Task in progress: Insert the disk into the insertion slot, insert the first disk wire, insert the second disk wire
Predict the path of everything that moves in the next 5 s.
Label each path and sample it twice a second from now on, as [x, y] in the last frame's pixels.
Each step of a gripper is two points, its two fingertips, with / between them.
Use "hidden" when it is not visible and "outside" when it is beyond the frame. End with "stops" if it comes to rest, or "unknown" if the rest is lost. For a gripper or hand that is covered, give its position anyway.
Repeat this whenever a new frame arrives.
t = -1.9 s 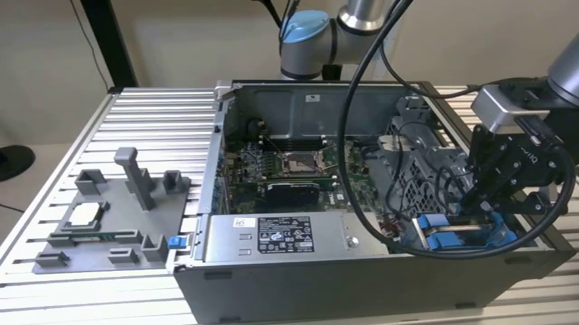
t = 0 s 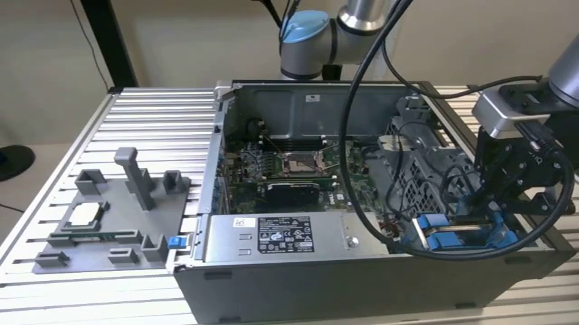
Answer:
gripper: [476, 207]/[476, 207] [477, 208]/[477, 208] [478, 208]/[478, 208] [477, 208]/[477, 208] [476, 209]/[476, 209] [476, 210]/[476, 210] [474, 212]/[474, 212] [471, 216]/[471, 216] [473, 212]/[473, 212] [482, 201]/[482, 201] [488, 197]/[488, 197]

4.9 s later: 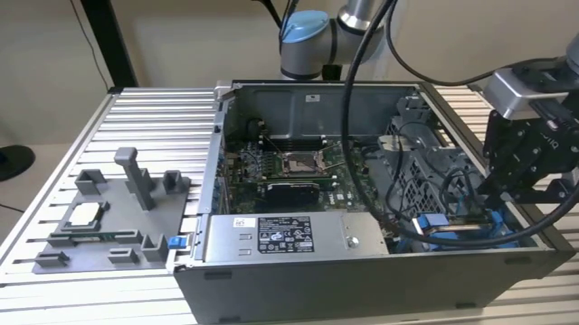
gripper: [486, 197]/[486, 197] [497, 196]/[497, 196] [494, 164]/[534, 219] [496, 164]/[536, 220] [492, 164]/[530, 220] [492, 164]/[530, 220] [489, 165]/[527, 221] [486, 167]/[523, 223] [484, 165]/[519, 220] [486, 161]/[519, 217] [489, 162]/[521, 220]

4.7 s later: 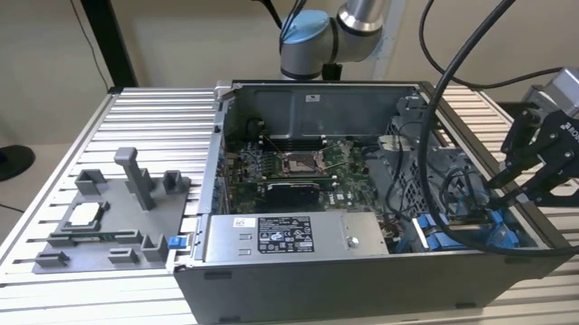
gripper: [488, 162]/[521, 219] [489, 163]/[521, 221] [491, 165]/[522, 223] [493, 166]/[524, 226] [493, 166]/[524, 226] [493, 166]/[523, 226] [492, 167]/[522, 226] [492, 167]/[521, 226] [491, 166]/[520, 225] [496, 197]/[496, 197] [495, 196]/[495, 196]

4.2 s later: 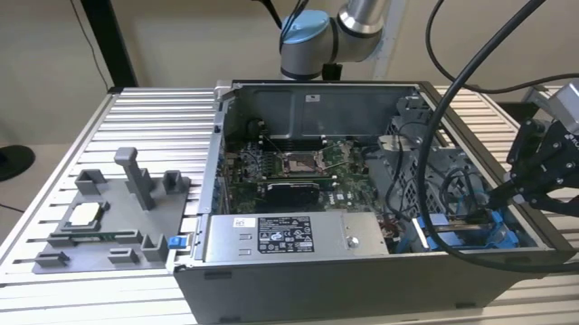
gripper: [491, 166]/[519, 225] [495, 197]/[495, 197] [495, 196]/[495, 196] [495, 195]/[495, 195] [495, 195]/[495, 195] [496, 197]/[496, 197] [498, 199]/[498, 199] [498, 201]/[498, 201] [494, 169]/[519, 230] stops

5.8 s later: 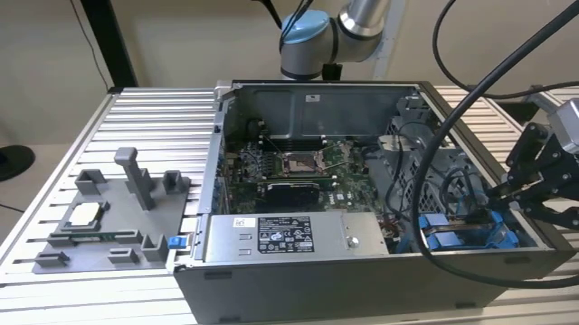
gripper: [491, 167]/[512, 228] [491, 166]/[511, 227] [491, 166]/[510, 226] [492, 163]/[511, 224] [496, 157]/[514, 218] [499, 150]/[518, 212] [501, 160]/[513, 197] [502, 178]/[502, 178] [503, 179]/[503, 179] [505, 147]/[525, 211] [507, 149]/[528, 213]

